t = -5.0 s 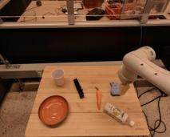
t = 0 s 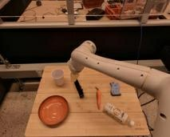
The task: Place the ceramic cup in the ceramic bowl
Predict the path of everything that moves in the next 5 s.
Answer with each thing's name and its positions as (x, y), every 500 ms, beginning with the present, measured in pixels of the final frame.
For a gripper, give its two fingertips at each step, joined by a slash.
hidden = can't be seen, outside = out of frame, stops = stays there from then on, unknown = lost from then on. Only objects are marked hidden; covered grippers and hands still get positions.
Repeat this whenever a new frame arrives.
robot's right gripper: (74, 81)/(70, 63) (72, 79)/(68, 62) (71, 77)/(67, 60) (69, 76)/(66, 59) (68, 75)/(65, 59) (67, 75)/(63, 59) (67, 76)/(62, 60) (66, 76)/(62, 61) (66, 77)/(61, 62) (66, 79)/(60, 65) (66, 81)/(60, 67)

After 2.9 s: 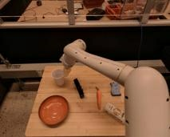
translucent white cup: (58, 78) (58, 78) (58, 78) (58, 78) (58, 78) (58, 78) (58, 79) (57, 81) (56, 84) stops
robot's right gripper: (67, 75)/(62, 60) (66, 76)/(61, 61) (66, 77)/(61, 62) (66, 78)/(60, 64) (66, 81)/(60, 67) (67, 82)/(61, 69) (66, 81)/(62, 72) (65, 78)/(63, 74) (65, 76)/(64, 75) (65, 78)/(64, 75) (67, 82)/(61, 72)

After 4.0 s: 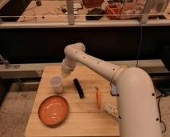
robot's right gripper: (65, 76)/(64, 75) (65, 78)/(64, 75) (67, 82)/(61, 72) (64, 80)/(62, 77) (62, 82)/(61, 80) (60, 86)/(59, 85) (61, 90)/(60, 88) (62, 92)/(59, 87) (69, 93)/(61, 78) (69, 93)/(60, 77) (70, 92)/(59, 77)

